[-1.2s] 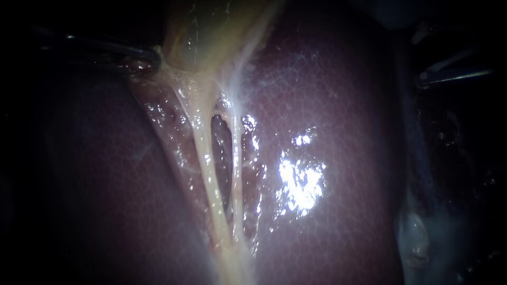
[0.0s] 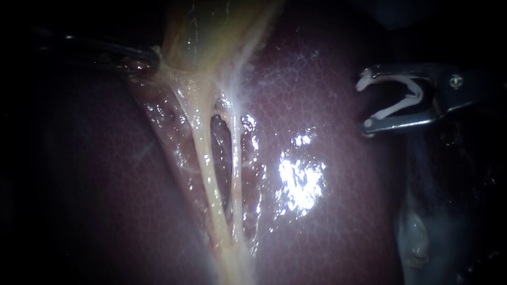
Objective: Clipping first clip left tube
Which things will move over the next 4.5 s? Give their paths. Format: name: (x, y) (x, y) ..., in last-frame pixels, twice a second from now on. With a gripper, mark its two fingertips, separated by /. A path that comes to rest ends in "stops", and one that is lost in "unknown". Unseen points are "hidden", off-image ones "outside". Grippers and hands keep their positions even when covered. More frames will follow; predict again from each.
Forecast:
white surgical clip: (391, 97) (345, 127) (299, 159) (272, 180) (249, 198) (241, 204) (229, 208) (213, 212) (207, 214) (207, 215)
right gripper: (360, 74)/(363, 130) (316, 104)/(317, 160) (272, 136)/(270, 191) (248, 158)/(245, 209) (227, 178)/(224, 225) (218, 188)/(218, 231) (202, 196)/(204, 236) (184, 202)/(192, 239) (178, 206)/(190, 242) (177, 215)/(185, 235)

